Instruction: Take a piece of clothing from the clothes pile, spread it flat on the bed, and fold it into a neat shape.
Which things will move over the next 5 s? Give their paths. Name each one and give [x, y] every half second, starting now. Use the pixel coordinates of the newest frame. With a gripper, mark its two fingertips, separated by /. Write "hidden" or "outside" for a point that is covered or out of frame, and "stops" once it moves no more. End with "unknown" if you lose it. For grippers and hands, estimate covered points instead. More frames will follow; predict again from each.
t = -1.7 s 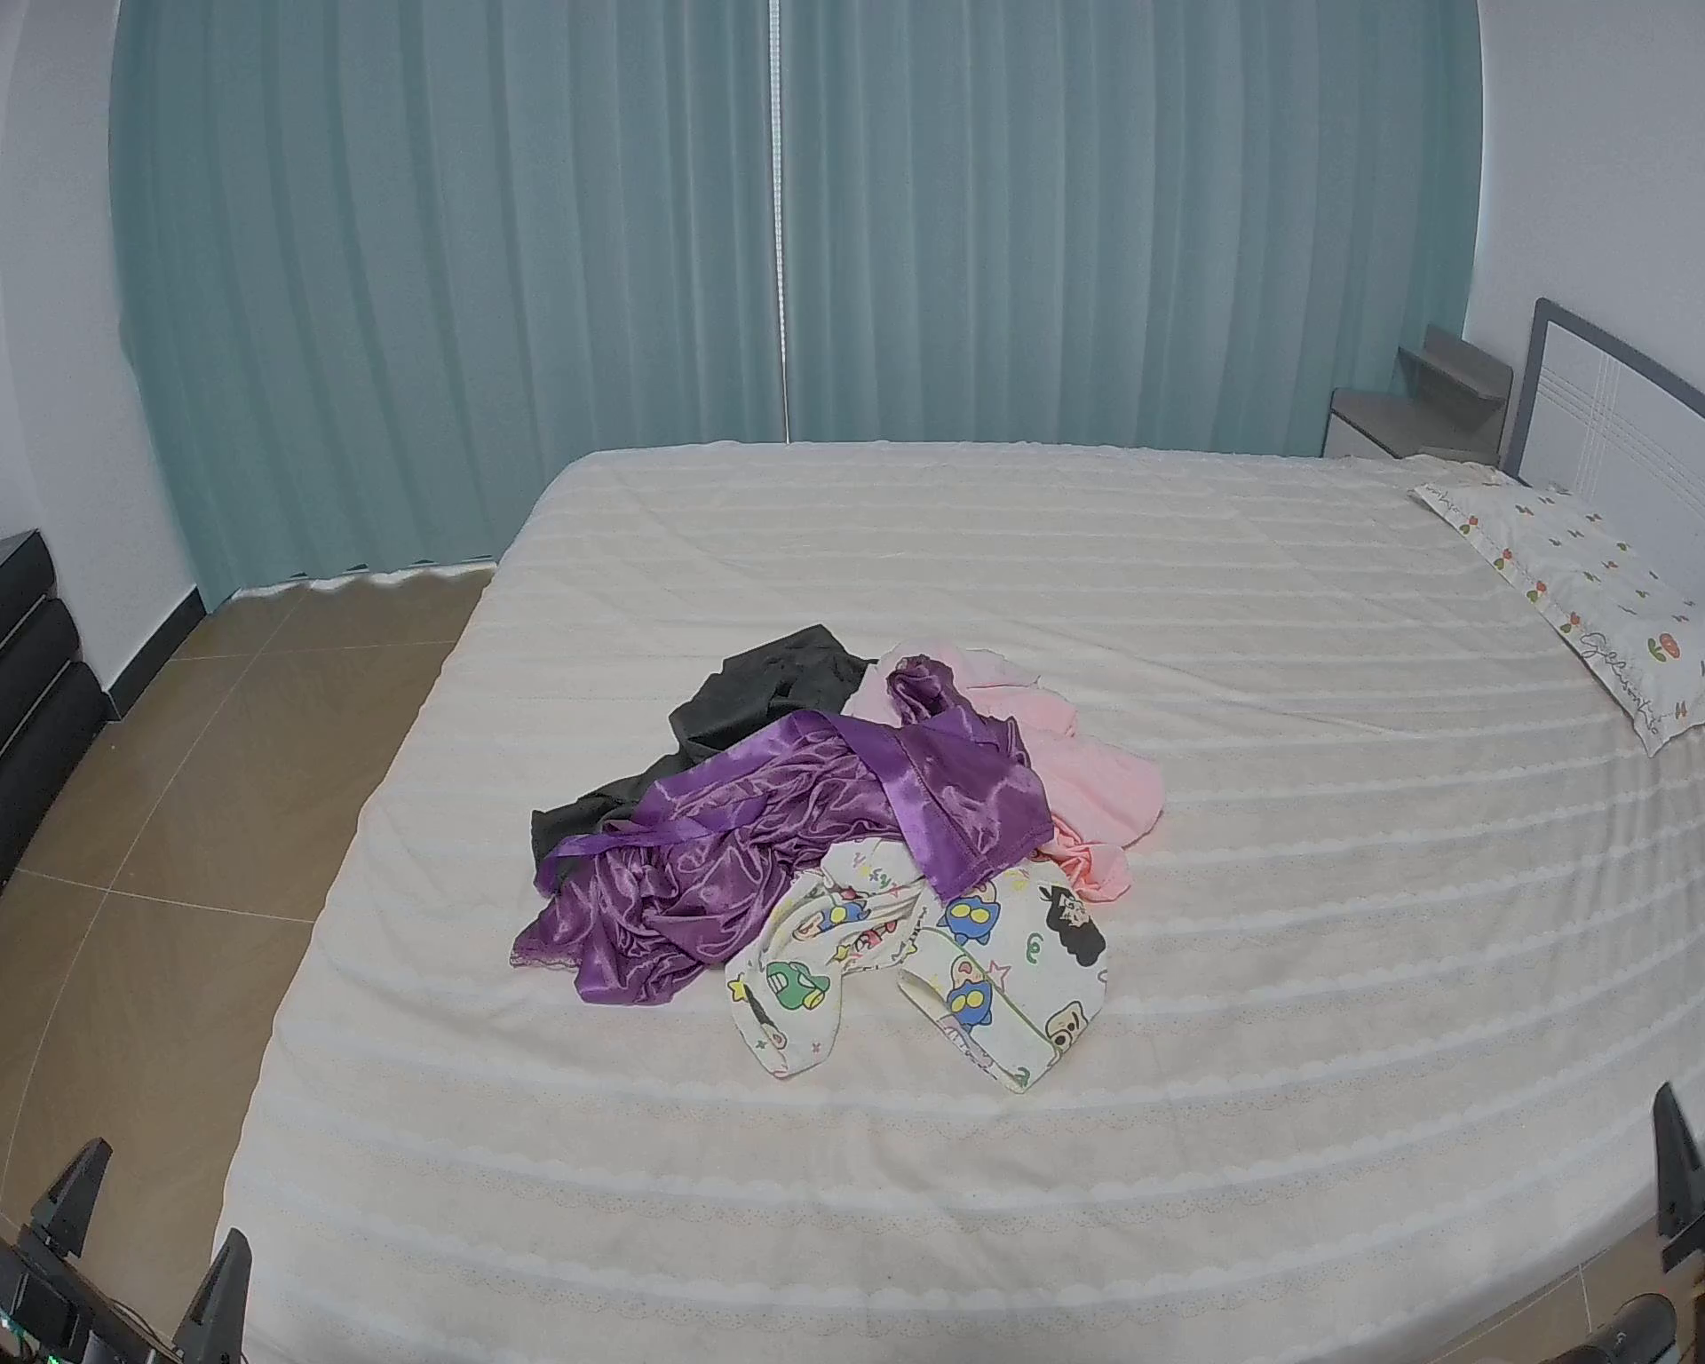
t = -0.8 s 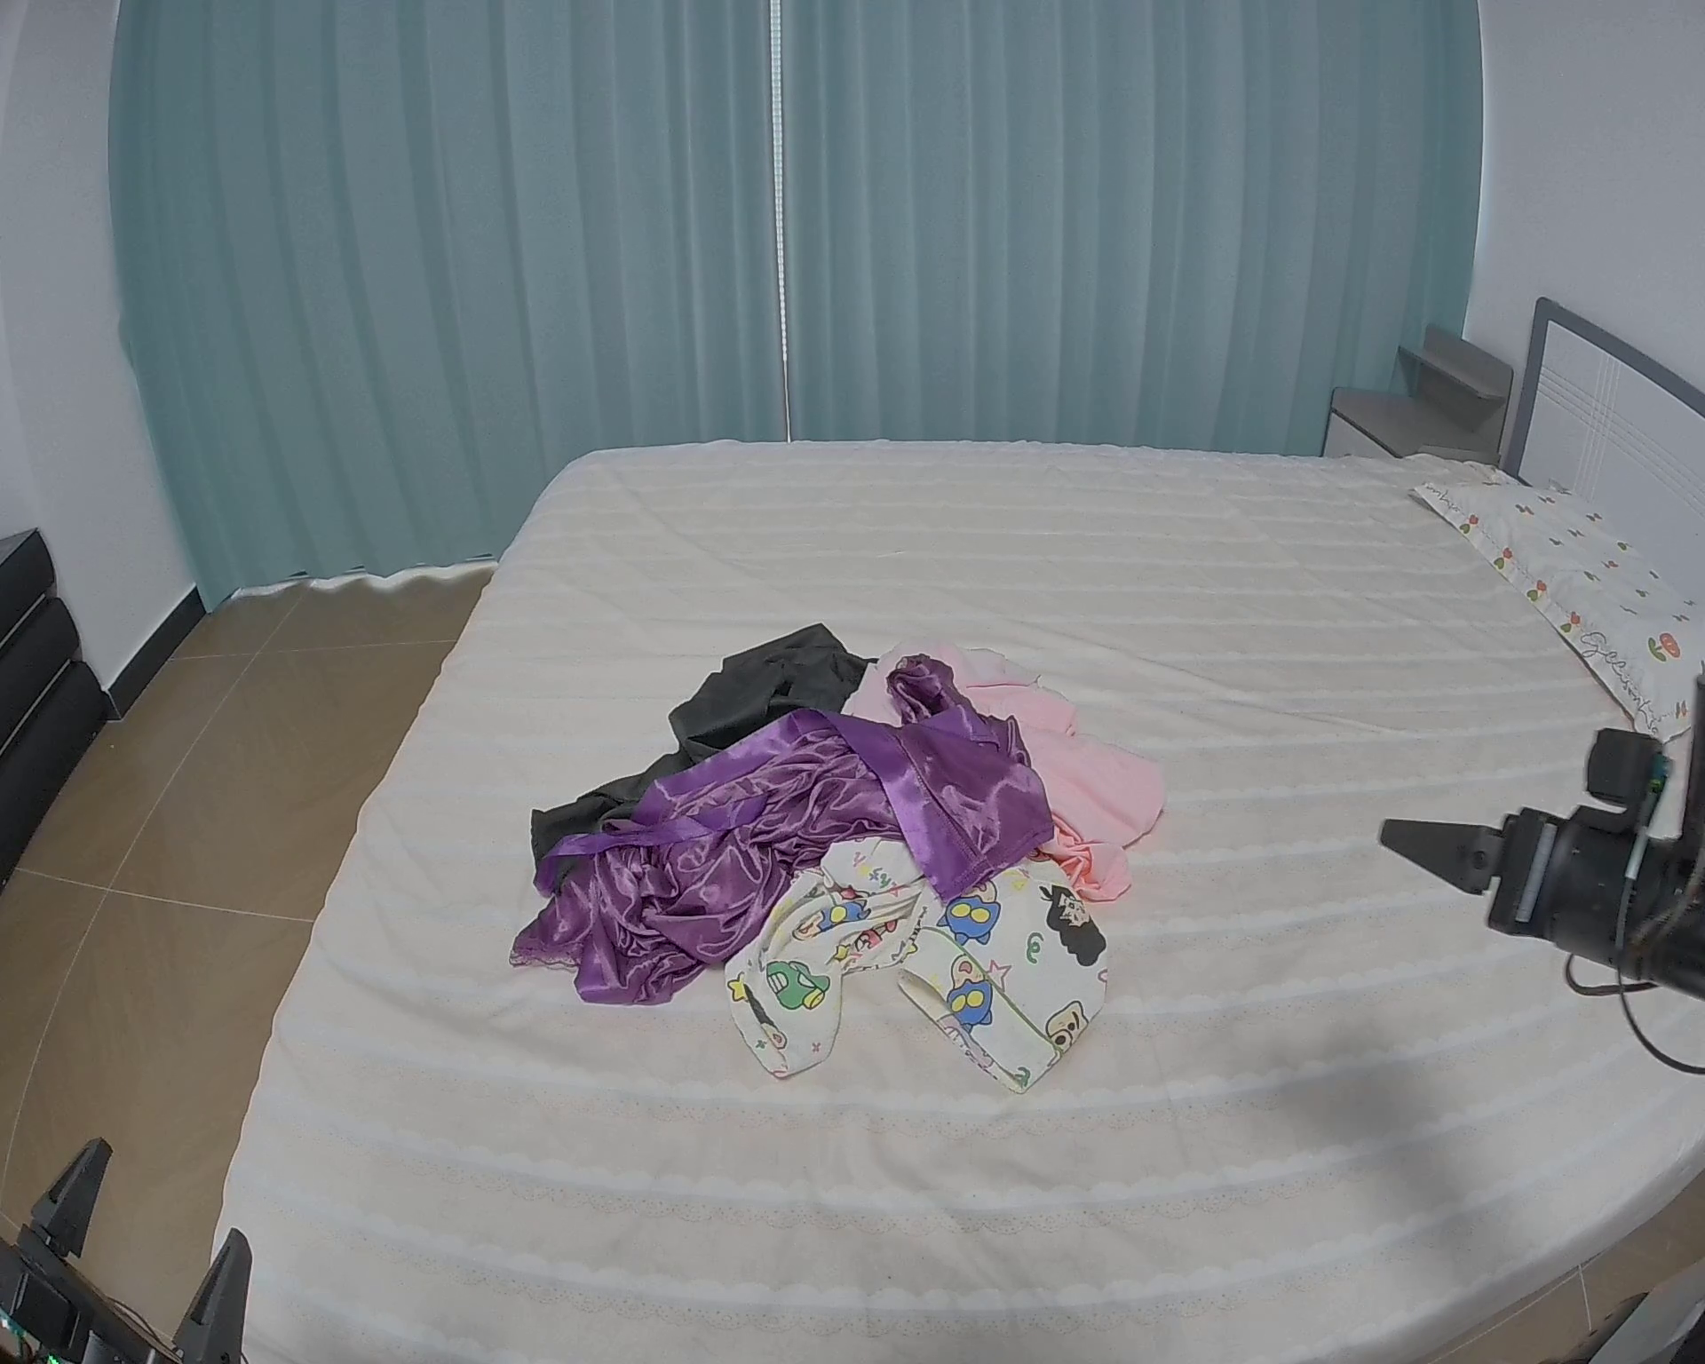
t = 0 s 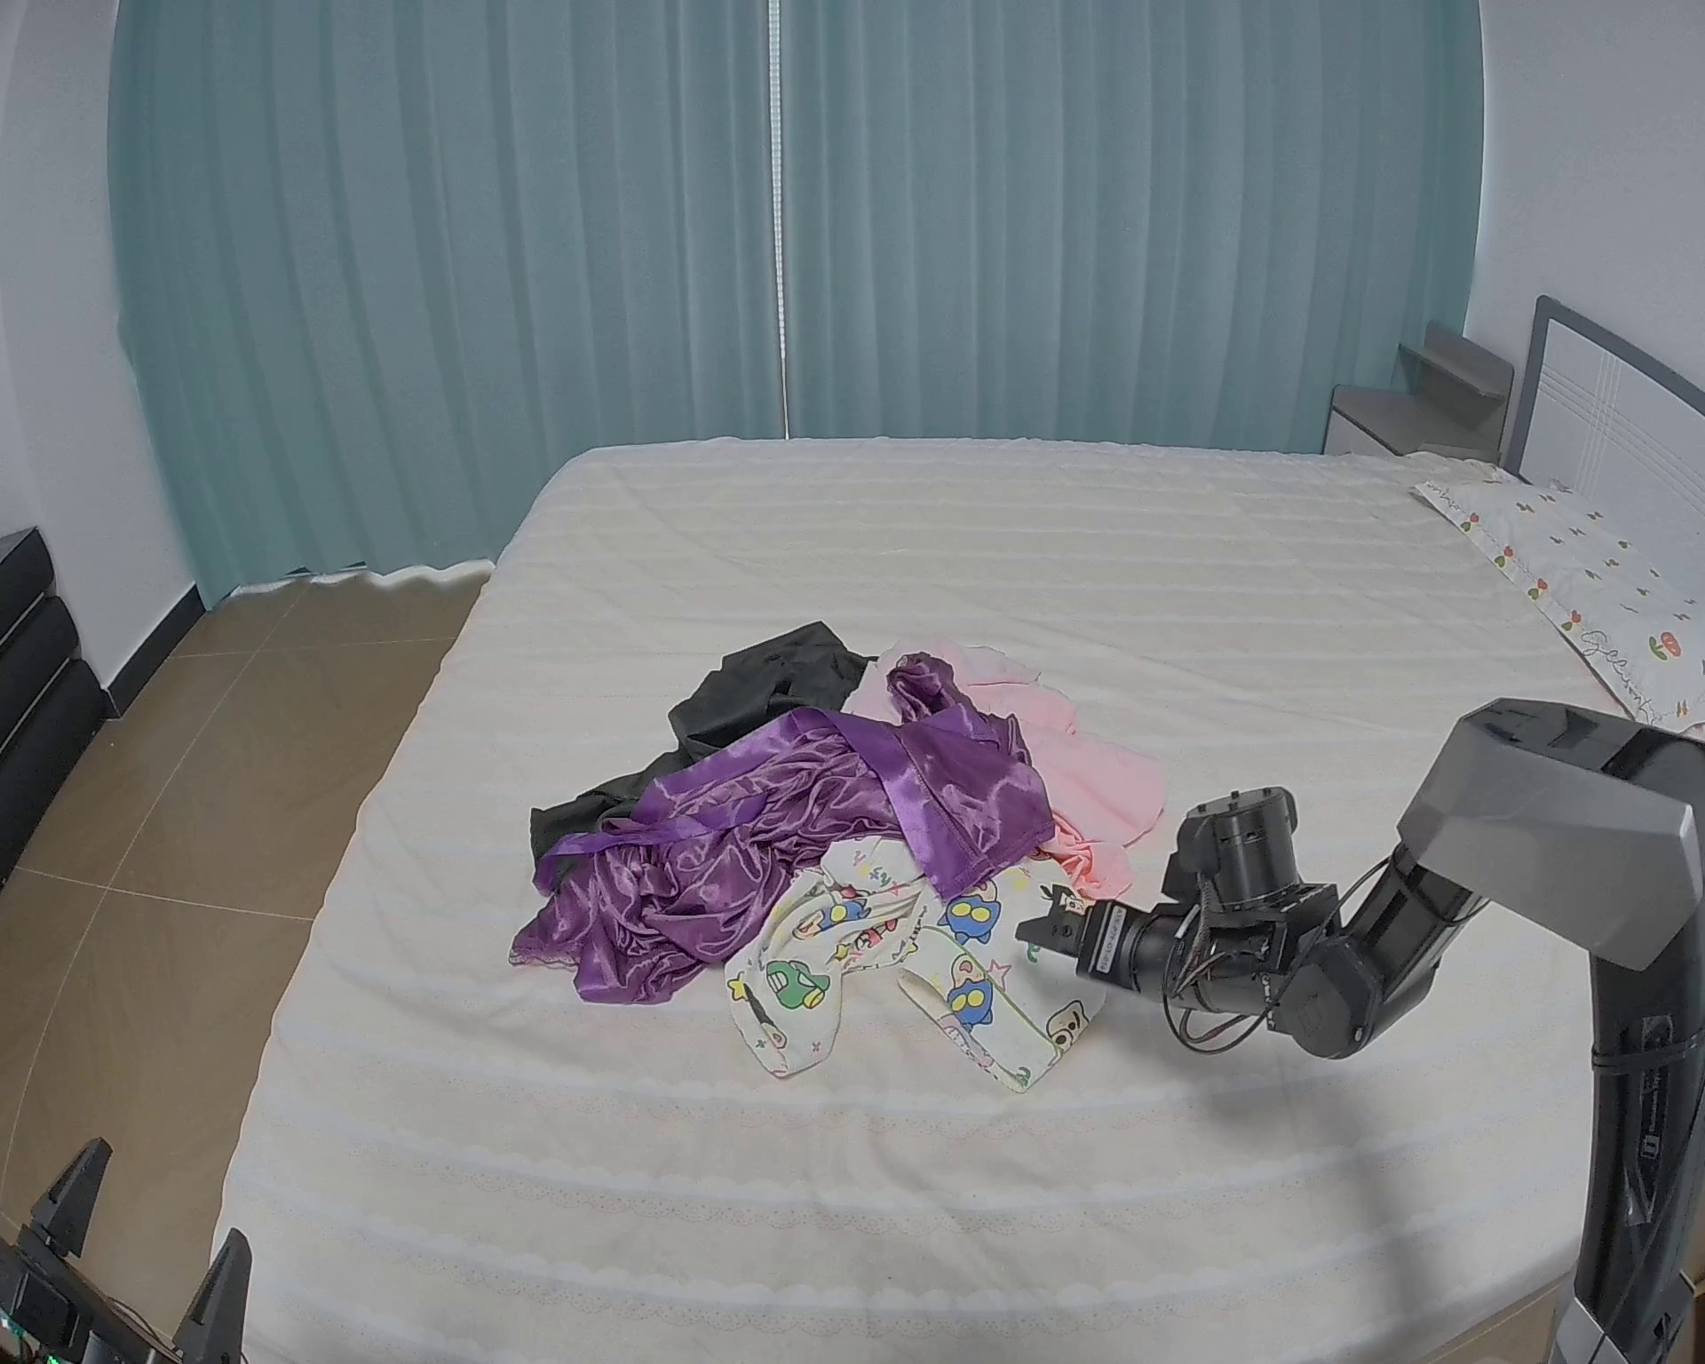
cartoon-print pajama shirt: [922, 943] [922, 943] [922, 943] [931, 942] [947, 940] [963, 938] [991, 906] [1027, 853] [1040, 825] [1042, 819] [1057, 826]
robot's left gripper: [107, 1145]/[235, 1231] [107, 1145]/[235, 1231] [107, 1145]/[235, 1231] [107, 1145]/[235, 1231] [106, 1144]/[235, 1231] [31, 1043]/[142, 1182] [328, 1035]/[414, 1206] [658, 995]/[780, 1115] [758, 1094]/[878, 1192] [769, 1052]/[888, 1119] [767, 1082]/[795, 1093]
robot's right gripper: [1025, 938]/[1120, 971] [969, 976]/[1069, 1002] [993, 997]/[1005, 999] [1026, 1028]/[1031, 1029] [1060, 1039]/[1065, 1039] [1129, 922]/[1133, 922] [1207, 667]/[1208, 670] [1181, 546]/[1182, 550] [1158, 514]/[1159, 519] [1162, 500]/[1163, 505] [1177, 511]/[1178, 516]

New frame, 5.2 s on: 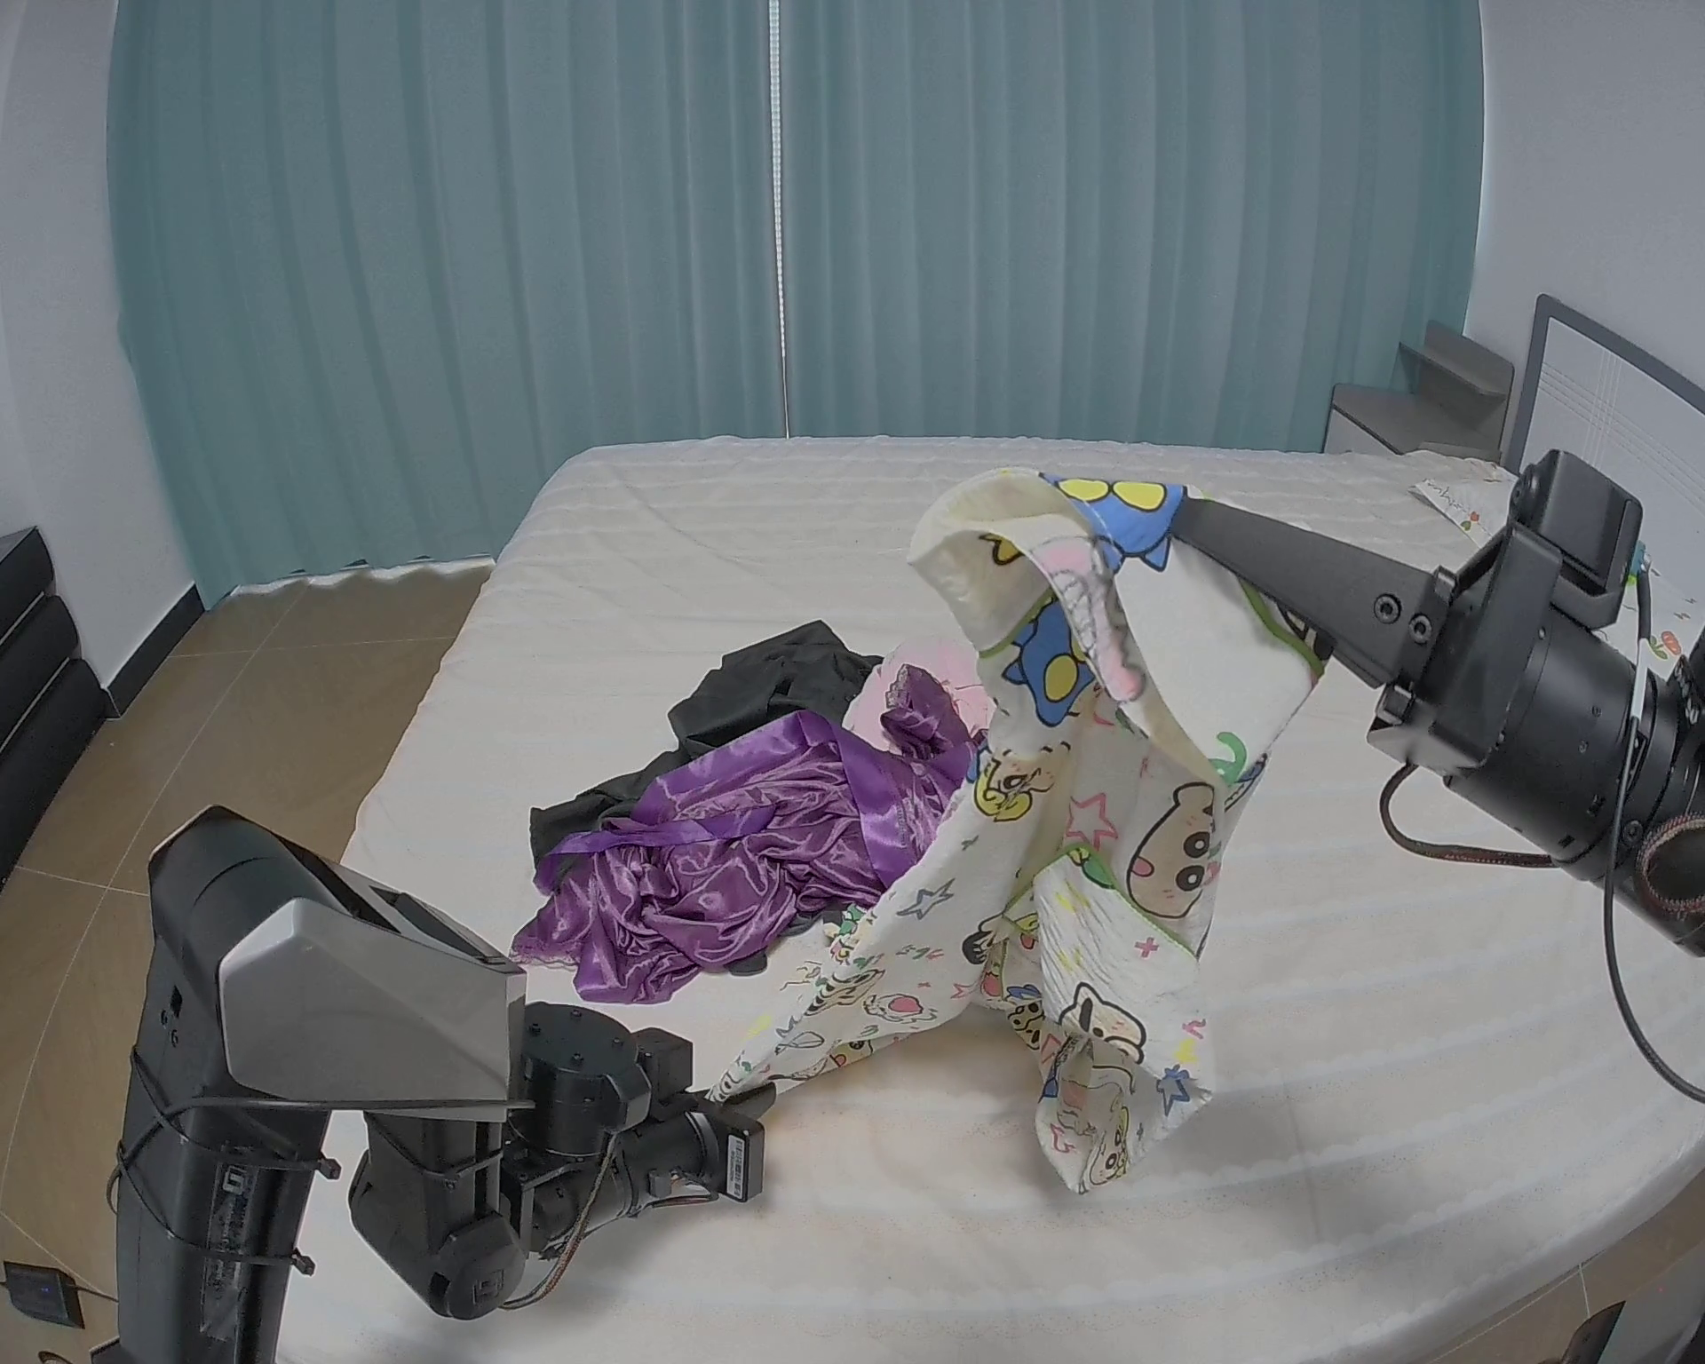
cartoon-print pajama shirt: [1066, 831] [1092, 890] [1044, 868] [991, 639] [978, 728] [980, 738] [973, 795] [980, 827] [1003, 842] [1037, 844] [1051, 842]
robot's left gripper: [757, 1086]/[761, 1087] [690, 933]/[694, 933] [573, 734]/[579, 733] [427, 418]/[432, 415] [449, 587]/[454, 584] [463, 610]/[468, 607] [491, 624]/[496, 620] [523, 623]/[528, 619] [593, 606]/[599, 602] [636, 614]/[642, 611] [646, 619]/[651, 616]
robot's right gripper: [1189, 512]/[1190, 517] [1262, 578]/[1264, 582] [1340, 508]/[1342, 512] [1447, 196]/[1449, 202] [1418, 365]/[1420, 371] [1434, 366]/[1435, 371] [1432, 387]/[1433, 393] [1435, 396]/[1436, 401] [1439, 410]/[1441, 416] [1454, 403]/[1455, 409] [1472, 405]/[1472, 411]

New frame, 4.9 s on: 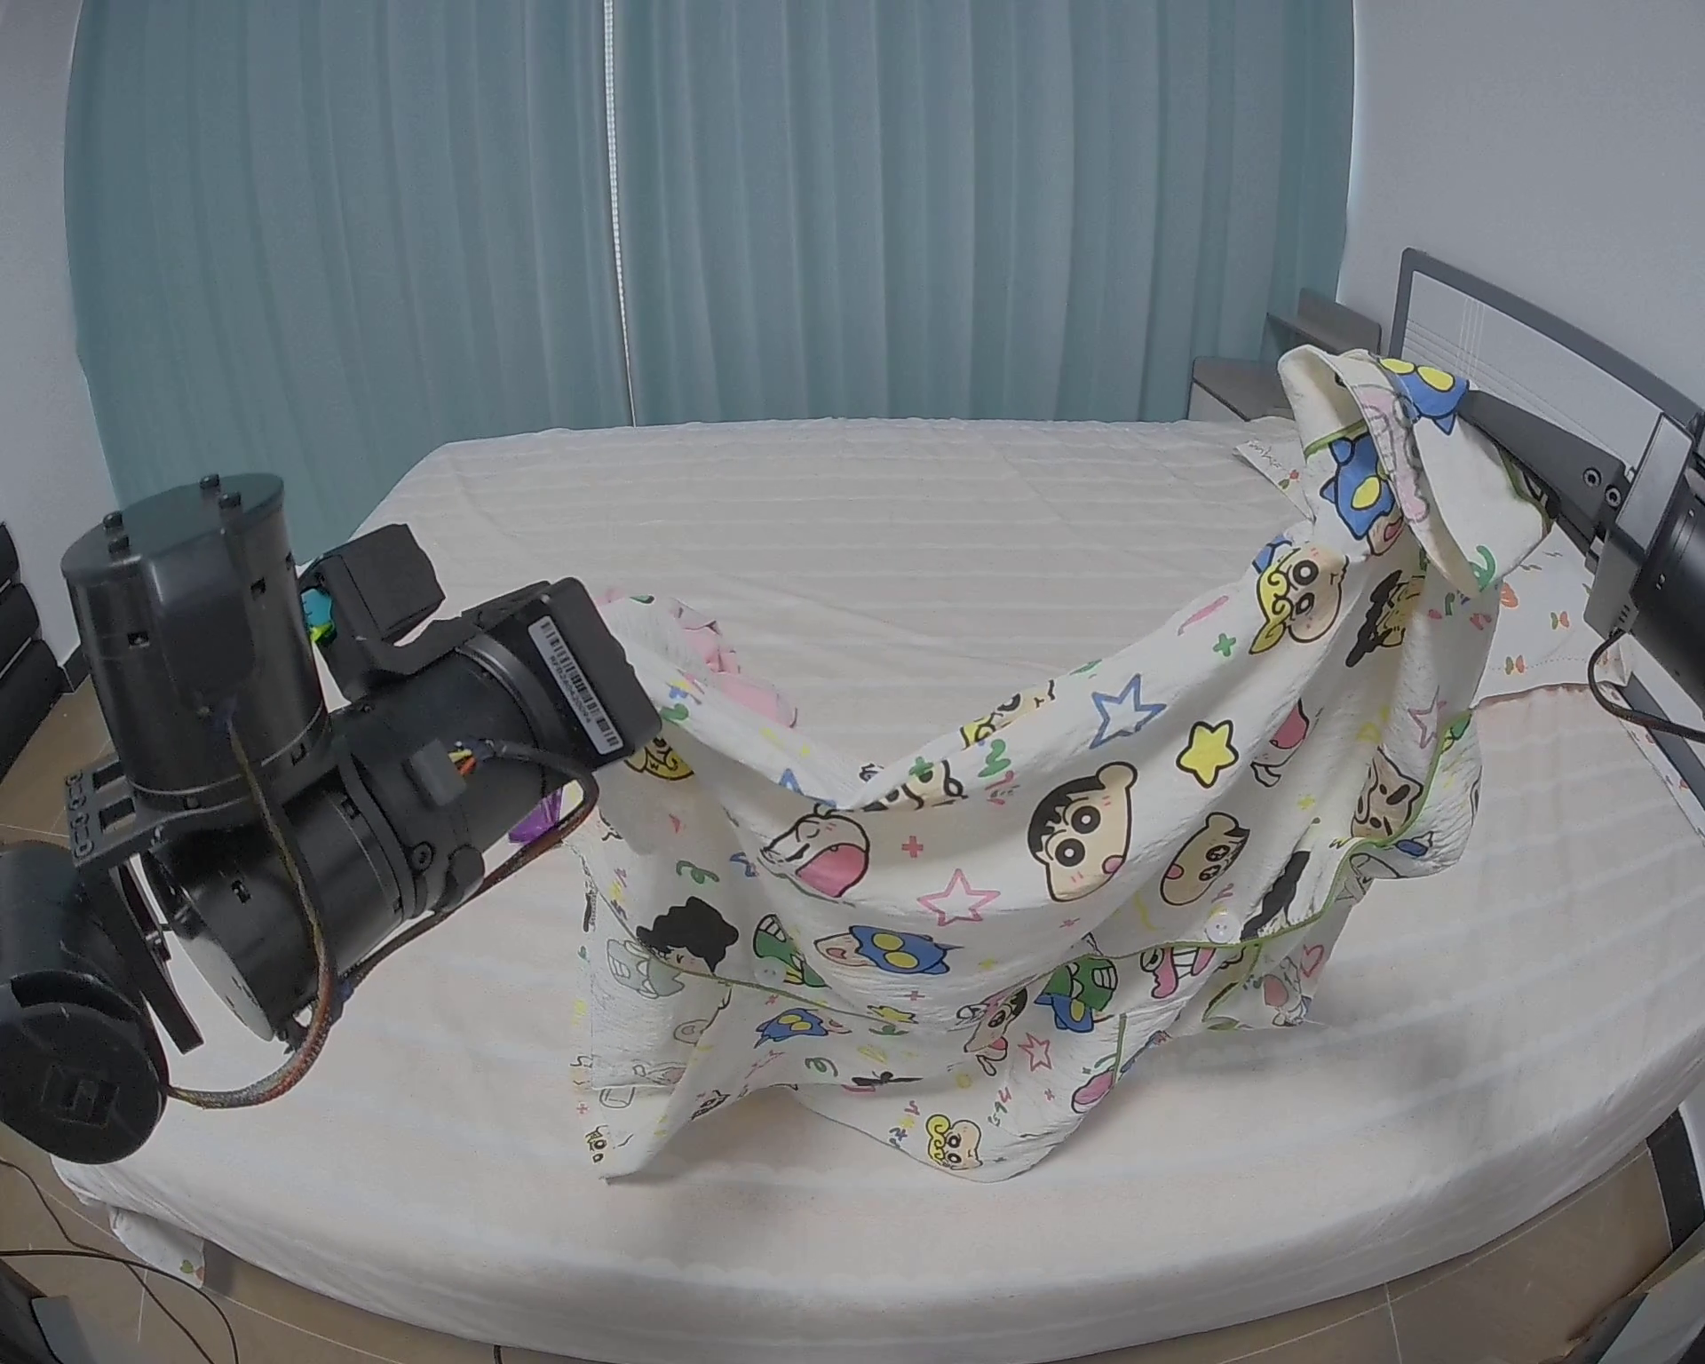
cartoon-print pajama shirt: [1050, 844] [1059, 831] [1071, 815] [1084, 797] [1039, 821] [1032, 922] [1044, 945] [1021, 955] [983, 1007] [956, 1041] [951, 1054]
robot's left gripper: [645, 620]/[651, 616] [635, 602]/[641, 598] [627, 622]/[633, 619] [559, 613]/[564, 610] [346, 554]/[350, 550] [339, 691]/[343, 689] [468, 769]/[473, 768] [549, 720]/[554, 718] [636, 740]/[641, 738] [687, 762]/[691, 761] [628, 809]/[730, 772]
robot's right gripper: [1467, 403]/[1468, 409] [1490, 396]/[1490, 402] [1506, 392]/[1506, 398] [1581, 385]/[1579, 390] outside [1701, 452]/[1696, 454] [1553, 518]/[1551, 521] [1456, 505]/[1457, 508] [1327, 566]/[1329, 568] [1245, 657]/[1247, 659] [1179, 676]/[1224, 722]

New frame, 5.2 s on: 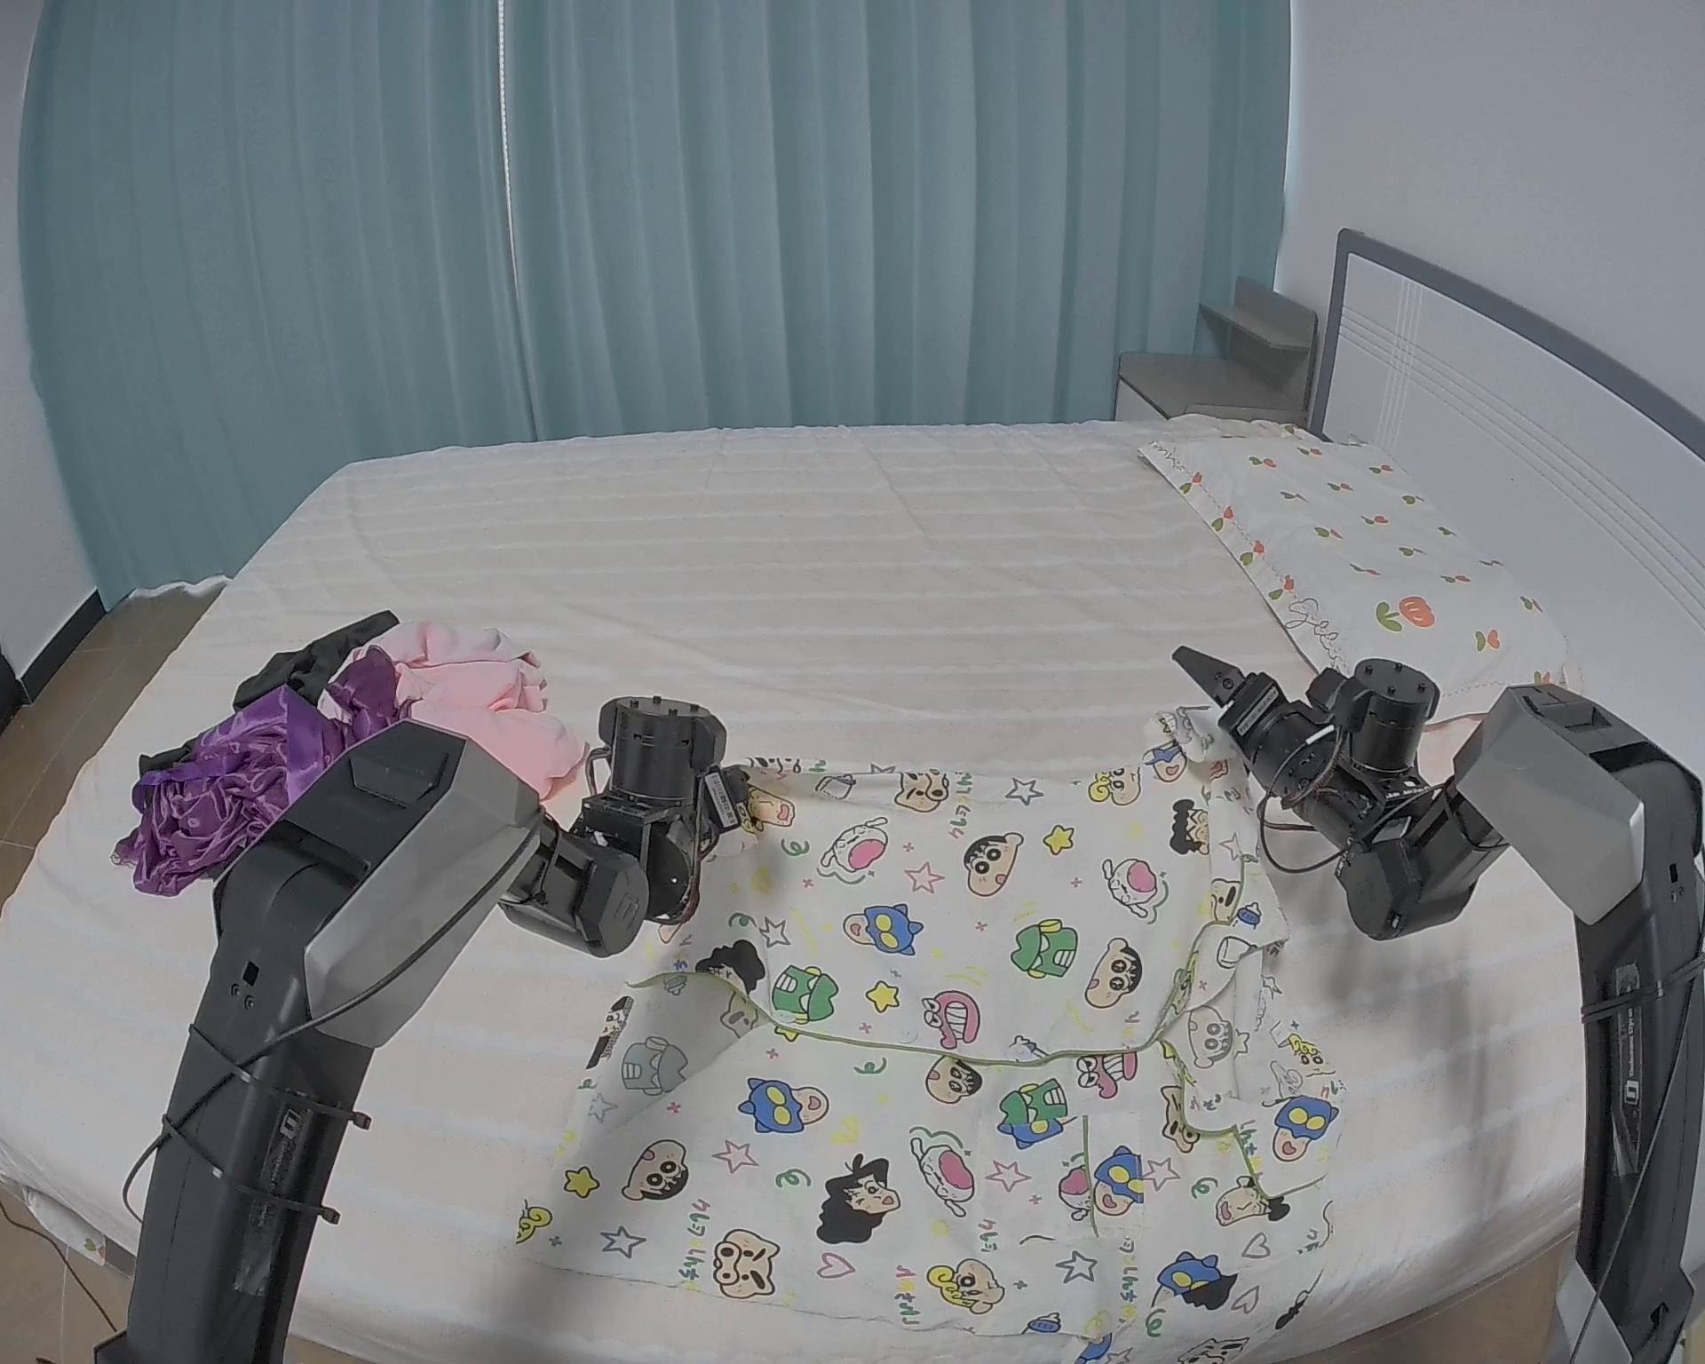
cartoon-print pajama shirt: [951, 1058] [945, 1067] [943, 1071] [943, 1071] [943, 1071] [944, 1071] [951, 1069] [975, 1059] [1004, 1047] stops
robot's left gripper: [610, 811]/[710, 773] [534, 816]/[626, 777] [523, 831]/[615, 784] [508, 927]/[598, 861] [508, 943]/[599, 874] [510, 944]/[602, 876] [514, 950]/[607, 883] [524, 959]/[618, 894] [541, 991]/[639, 931] [592, 1071]/[695, 1021] [618, 1125]/[729, 1090]
robot's right gripper: [1189, 651]/[1231, 717] [1213, 665]/[1251, 742] [1250, 839]/[1309, 889] [1270, 951]/[1341, 970] [1233, 1010]/[1320, 993] [1248, 1010]/[1279, 1003] [1292, 991]/[1296, 990] [1400, 941]/[1404, 941] [1405, 931]/[1422, 933] [1373, 932]/[1449, 936] [1360, 945]/[1434, 949]

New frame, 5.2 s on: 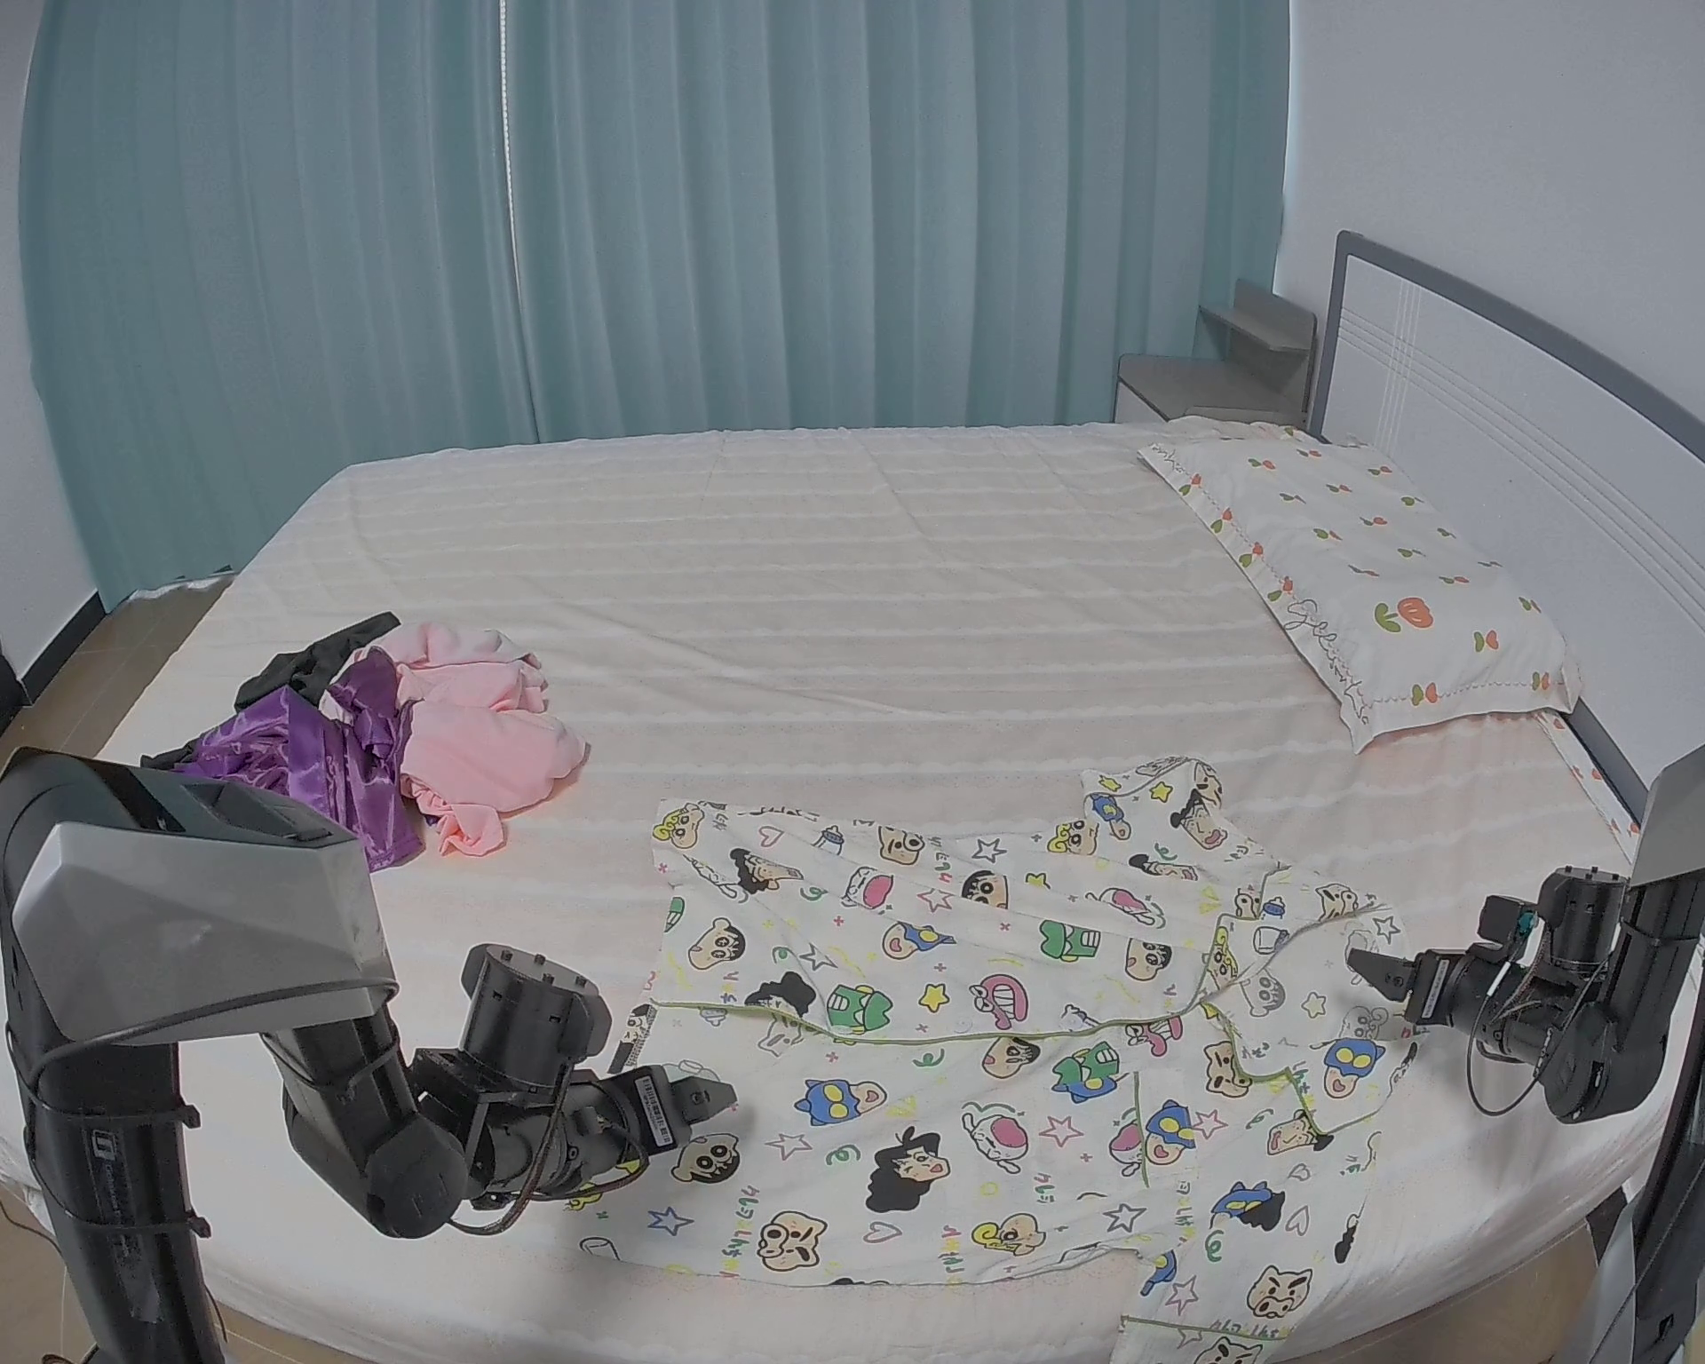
robot's left gripper: [612, 1130]/[724, 1096] [637, 1148]/[751, 1118] [743, 1203]/[871, 1193] [691, 1153]/[811, 1129] [619, 1100]/[722, 1065] [664, 1149]/[778, 1135] [745, 1198]/[866, 1190] [754, 1234]/[876, 1224] [798, 1251]/[920, 1234] [698, 1106]/[800, 1058] [608, 1127]/[708, 1082]
robot's right gripper: [1355, 954]/[1429, 958] [1346, 961]/[1421, 964] [1341, 962]/[1416, 965] [1335, 967]/[1410, 968] [1329, 979]/[1405, 979] [1320, 983]/[1397, 982] stops

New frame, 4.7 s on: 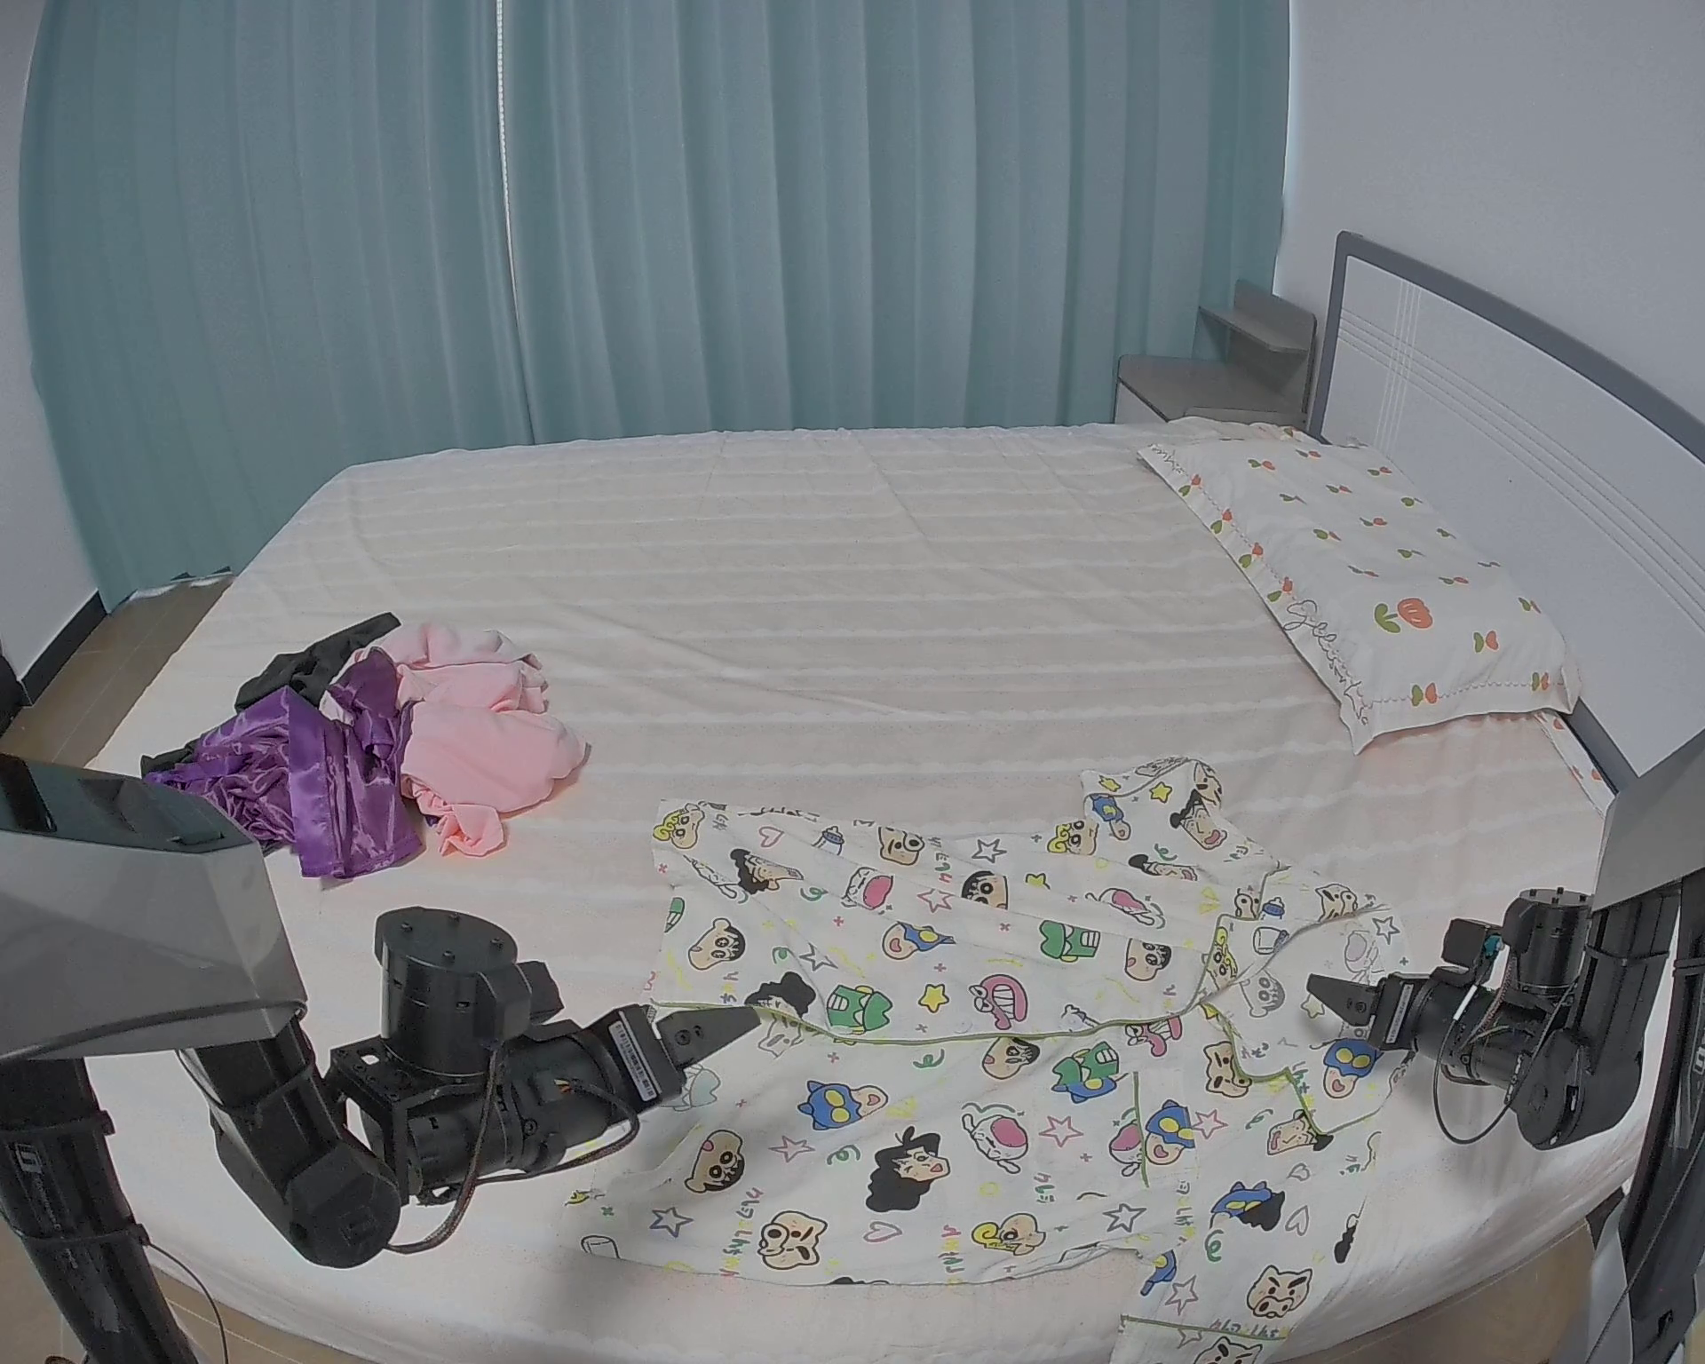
robot's left gripper: [644, 1069]/[740, 1017] [613, 1155]/[718, 1117] [709, 1226]/[829, 1209] [712, 1233]/[833, 1202] [669, 1243]/[785, 1198] [669, 1171]/[770, 1104] [668, 1125]/[751, 1044] [625, 1179]/[716, 1107] [653, 1190]/[742, 1113] [677, 1173]/[770, 1098] [618, 1053]/[689, 966]

